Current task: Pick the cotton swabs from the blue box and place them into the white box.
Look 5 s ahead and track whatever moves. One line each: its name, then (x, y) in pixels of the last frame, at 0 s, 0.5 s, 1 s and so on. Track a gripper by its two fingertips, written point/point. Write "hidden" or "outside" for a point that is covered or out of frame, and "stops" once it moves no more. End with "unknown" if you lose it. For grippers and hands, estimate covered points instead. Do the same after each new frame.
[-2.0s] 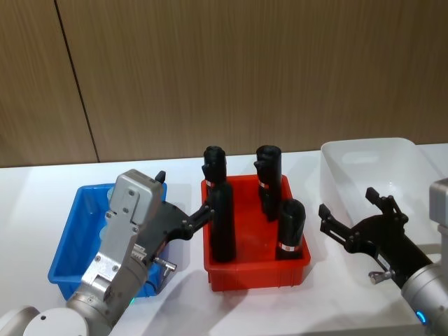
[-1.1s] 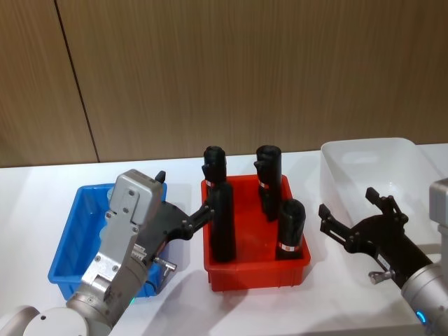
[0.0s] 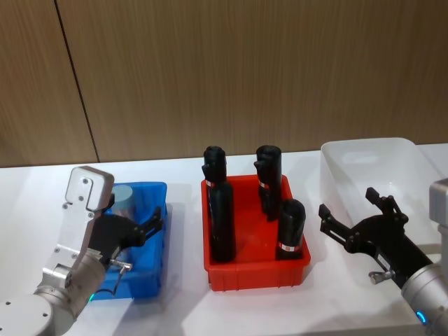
cotton swab jar with blue lid: (117, 246) (117, 246) (117, 246) (117, 246) (117, 246) (118, 244) (120, 238) (130, 218) (148, 203) (172, 201) (193, 218)
robot's left gripper: (111, 202)/(155, 214) (99, 223)/(142, 231) (90, 231)/(132, 237) (87, 232)/(128, 236) (93, 233)/(132, 238) (101, 238)/(134, 242) (106, 234)/(132, 239) (114, 209)/(140, 217) (135, 188)/(161, 200) (159, 187)/(182, 203) (184, 200)/(202, 219)

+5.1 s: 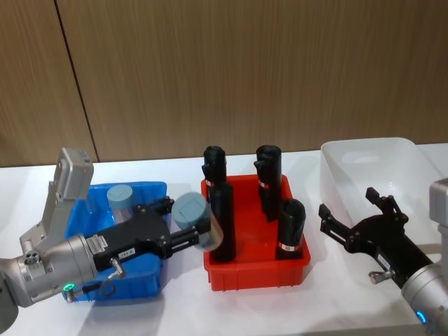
cotton swab jar with blue lid: (197, 222) (205, 233) stops
robot's left gripper: (188, 204)/(205, 224) (198, 215)/(213, 236) stops
robot's right gripper: (322, 207)/(367, 190) (322, 207)/(367, 190) (321, 207)/(365, 191) (309, 215)/(350, 193) (284, 234)/(319, 202) (256, 247)/(286, 211) (233, 256)/(260, 217) (211, 261)/(237, 221) (194, 264)/(220, 223) (188, 263)/(213, 221) (192, 251)/(209, 225)

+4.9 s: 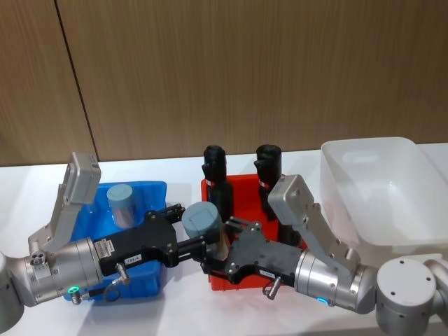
cotton swab jar with blue lid: (206, 232) (206, 232) (209, 230) (241, 218) (289, 201) (337, 182) (384, 162) (388, 198) (391, 242) (390, 242) hidden
robot's left gripper: (200, 213)/(215, 235) (200, 213)/(215, 235) (195, 209)/(218, 241) (195, 209)/(218, 241) (195, 209)/(218, 241) (195, 209)/(218, 241) (195, 209)/(218, 241) (195, 209)/(218, 241) (195, 208)/(218, 241) (194, 205)/(222, 236) (190, 200)/(223, 228)
robot's right gripper: (191, 252)/(210, 224) (192, 251)/(209, 225) (193, 250)/(210, 224) (221, 237)/(239, 213) (275, 214)/(296, 194) (332, 185)/(355, 170) (366, 174)/(390, 163) (367, 179)/(399, 167) (364, 180)/(402, 164) (349, 189)/(388, 173) (333, 199)/(374, 182)

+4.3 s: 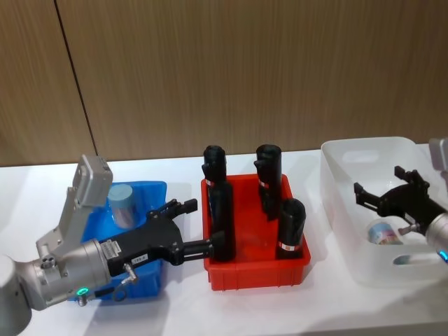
robot's left gripper: (195, 207)/(221, 238) (192, 202)/(224, 231) (186, 196)/(222, 223) (177, 189)/(217, 213) (166, 181)/(210, 203) (162, 179)/(207, 199) stops
robot's right gripper: (357, 184)/(395, 168) (338, 196)/(378, 179) (325, 204)/(369, 187) (322, 207)/(367, 190) (322, 207)/(367, 190) (322, 207)/(367, 190) (318, 211)/(362, 194) (300, 222)/(339, 203) (284, 221)/(319, 201) (269, 221)/(303, 200) (268, 216)/(289, 202)

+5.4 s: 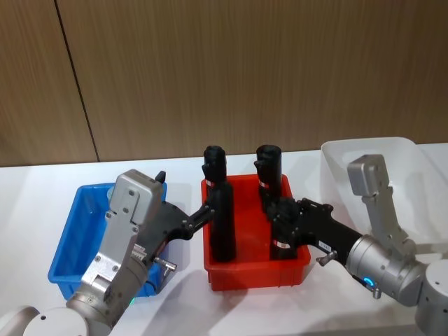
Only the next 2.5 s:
folded black umbrella: (284, 231) (309, 190) (333, 149) (364, 131) (381, 145) (381, 172)
robot's right gripper: (269, 209)/(283, 200) (278, 175)/(290, 167) (315, 118)/(329, 110) (355, 99)/(370, 92) (374, 115)/(388, 110) (372, 130)/(397, 124)

